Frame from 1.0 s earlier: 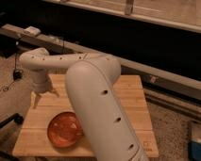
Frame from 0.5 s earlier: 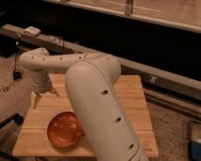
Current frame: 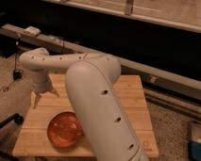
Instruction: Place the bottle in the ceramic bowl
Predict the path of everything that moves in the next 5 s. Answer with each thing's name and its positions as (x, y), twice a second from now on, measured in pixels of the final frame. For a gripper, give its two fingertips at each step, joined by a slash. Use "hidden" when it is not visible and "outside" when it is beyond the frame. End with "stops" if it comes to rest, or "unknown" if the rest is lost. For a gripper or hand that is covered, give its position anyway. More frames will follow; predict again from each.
small clear bottle with white cap: hidden hidden hidden hidden hidden (88, 105) (88, 105) (90, 106) (87, 101) (75, 101) (62, 111)
robot's right gripper: (37, 110)/(57, 99) (37, 110)/(57, 99) (37, 110)/(57, 99) (37, 110)/(58, 99) (57, 109)/(76, 99) (75, 107)/(94, 99) (80, 106)/(98, 100) (84, 105)/(96, 102) (86, 101)/(87, 100) (75, 100)/(76, 100) (61, 110)/(65, 108)

